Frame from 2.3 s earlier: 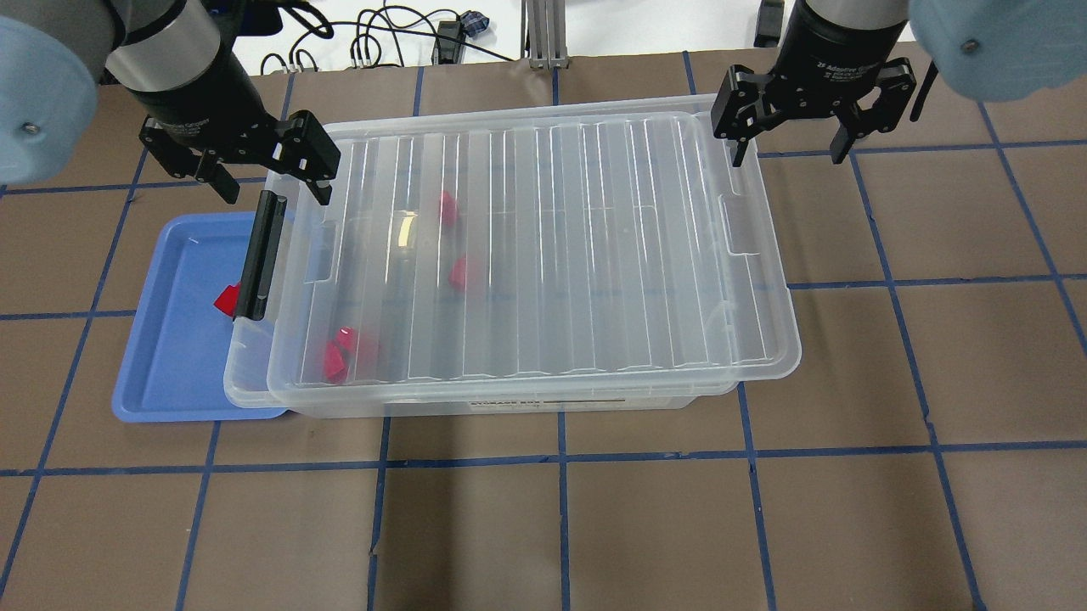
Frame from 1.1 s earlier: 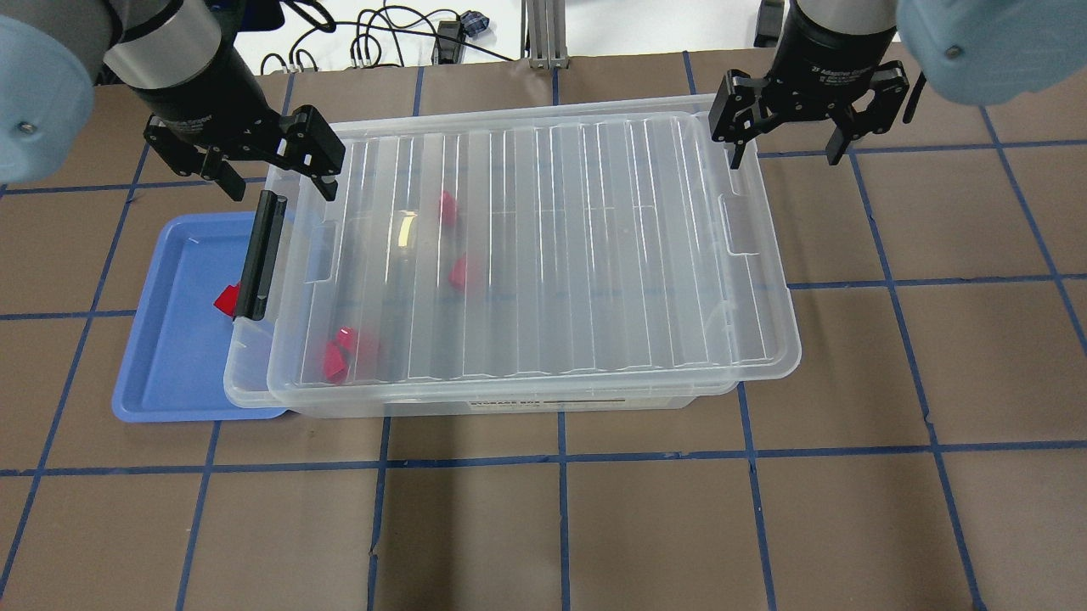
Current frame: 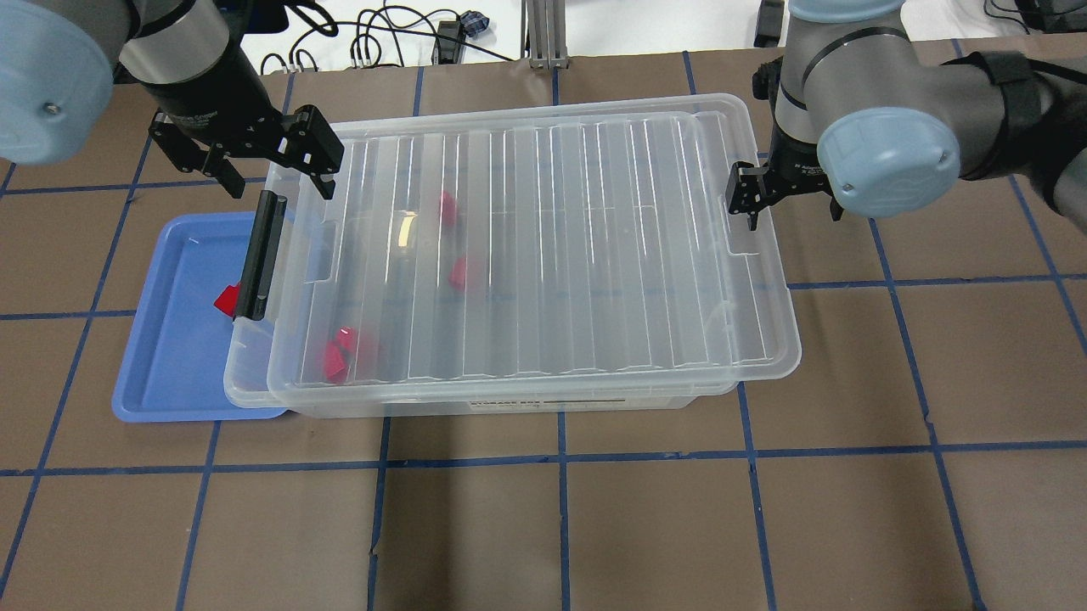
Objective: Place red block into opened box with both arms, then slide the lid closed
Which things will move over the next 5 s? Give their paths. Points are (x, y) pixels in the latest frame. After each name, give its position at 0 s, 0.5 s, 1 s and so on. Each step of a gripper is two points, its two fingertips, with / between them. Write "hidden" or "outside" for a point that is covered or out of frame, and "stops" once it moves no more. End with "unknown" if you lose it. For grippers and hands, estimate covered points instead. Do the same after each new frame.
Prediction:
clear plastic lid: (530, 249) (567, 247) (629, 243) (669, 240) stops
red block: (229, 300) (229, 300) (229, 300) (229, 300) (229, 300) (229, 300) (229, 300) (229, 300) (209, 265) (161, 201) (222, 168)
robot's left gripper: (245, 192)/(328, 192) (248, 197)/(331, 196) (241, 207)/(324, 202) (170, 221)/(238, 203) (128, 242)/(178, 231) (151, 274)/(196, 273) (194, 276)/(240, 284) (211, 306)/(253, 312) (207, 281)/(225, 284) (154, 216)/(174, 218) (221, 179)/(245, 178)
robot's right gripper: (756, 220)/(831, 212) (783, 222)/(860, 215) (853, 216)/(934, 212) (888, 215)/(972, 216) (879, 188)/(965, 189) (770, 124)/(856, 129) (742, 135)/(830, 143) (743, 140)/(832, 148) stops

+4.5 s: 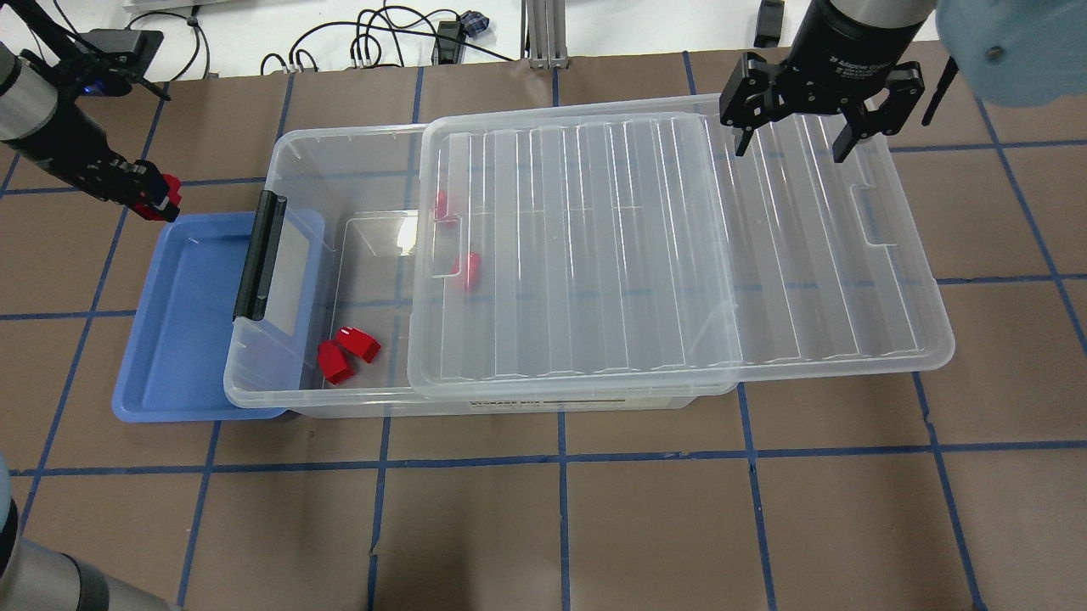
red block: (158, 197) (226, 169) (308, 191) (342, 230) (369, 255) (370, 267) (374, 280) (377, 290) stops
robot's left gripper: (155, 214)/(175, 215) (227, 179)/(251, 177) (306, 204)/(332, 200) (338, 241)/(361, 237) (363, 266)/(386, 264) (363, 277)/(385, 275) (358, 274)/(388, 270) (315, 218)/(379, 211) (300, 186)/(374, 182) (277, 166)/(361, 163) (270, 161)/(355, 158)
robot's right gripper: (743, 147)/(832, 154) (743, 147)/(833, 154) (744, 147)/(833, 154) (742, 147)/(832, 154) (742, 147)/(832, 154) (742, 147)/(832, 154) (744, 146)/(833, 153) (743, 147)/(833, 154) (743, 148)/(832, 155) (758, 145)/(848, 152) (887, 163)/(974, 162)

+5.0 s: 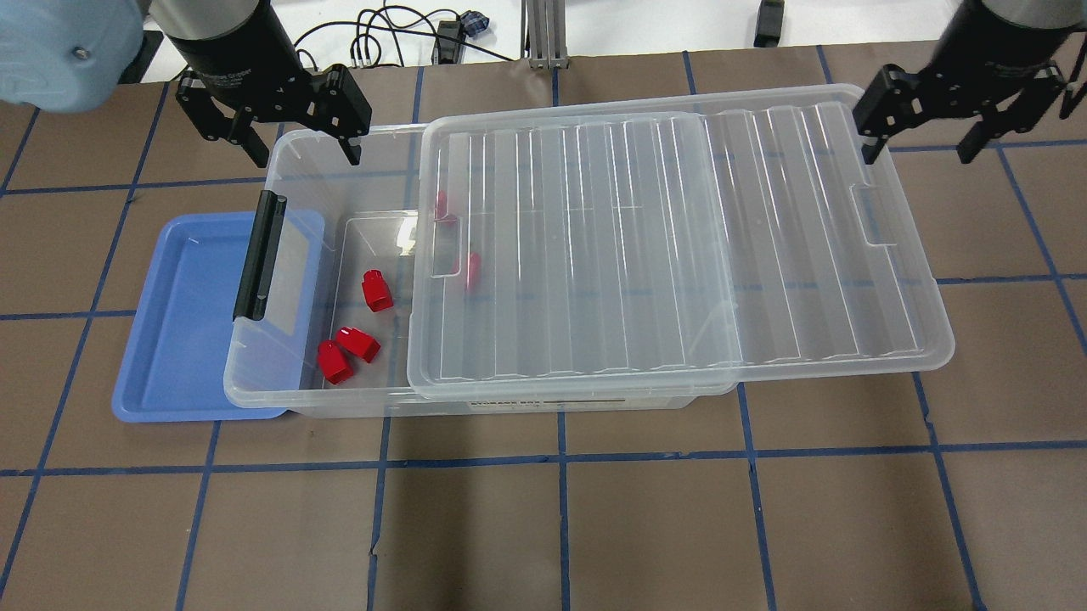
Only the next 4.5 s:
clear plastic lid: (676, 239) (676, 239) (675, 239) (638, 242) (580, 247) (520, 251) (498, 253) stops
robot's right gripper: (872, 157)/(961, 157) (950, 215)/(1031, 213) (936, 242)/(1013, 241) (887, 247)/(961, 245) (802, 239)/(875, 237) (755, 233)/(829, 230) (771, 195)/(852, 191) (768, 172)/(864, 165) (755, 154)/(850, 150) (752, 143)/(847, 143)

